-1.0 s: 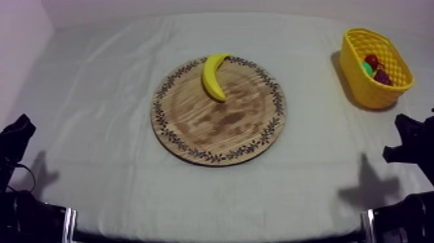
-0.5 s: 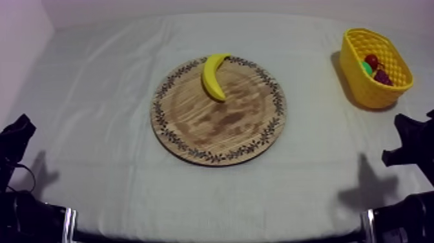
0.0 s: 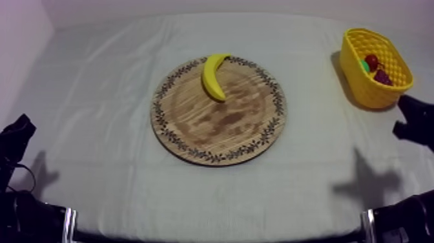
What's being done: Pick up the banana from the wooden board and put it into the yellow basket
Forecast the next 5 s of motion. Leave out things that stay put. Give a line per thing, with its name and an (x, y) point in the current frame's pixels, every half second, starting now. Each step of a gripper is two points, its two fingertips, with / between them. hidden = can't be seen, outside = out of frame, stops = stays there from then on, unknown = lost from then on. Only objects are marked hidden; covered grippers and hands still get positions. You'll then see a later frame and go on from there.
yellow banana: (213, 77) (213, 77) (213, 77) (213, 77) (213, 77) (213, 77) (213, 77) (213, 77) (217, 74) (224, 70) (231, 66)
right gripper: (399, 101)/(403, 96) (393, 18)/(395, 12) outside outside (222, 6)/(243, 26) (199, 28)/(235, 44) (195, 54)/(240, 55) (192, 68)/(233, 68) (197, 72)/(232, 71) (208, 70)/(235, 68) (219, 68)/(237, 66)

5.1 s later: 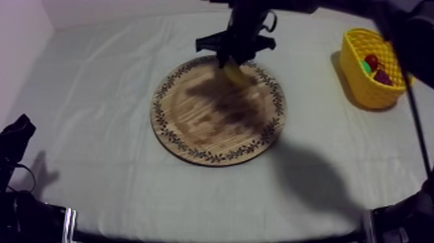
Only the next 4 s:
yellow banana: (233, 65) (304, 42) (374, 19) (397, 31) (377, 60) (367, 71) stops
green toy fruit: (363, 68) (363, 68) (363, 68) (363, 68) (361, 60) (360, 55) stops
right gripper: (221, 67)/(238, 65) (293, 40)/(310, 42) (365, 13)/(382, 19) (388, 23)/(404, 31) (382, 34)/(405, 46) (399, 21)/(420, 33) outside outside (391, 125)/(395, 119)

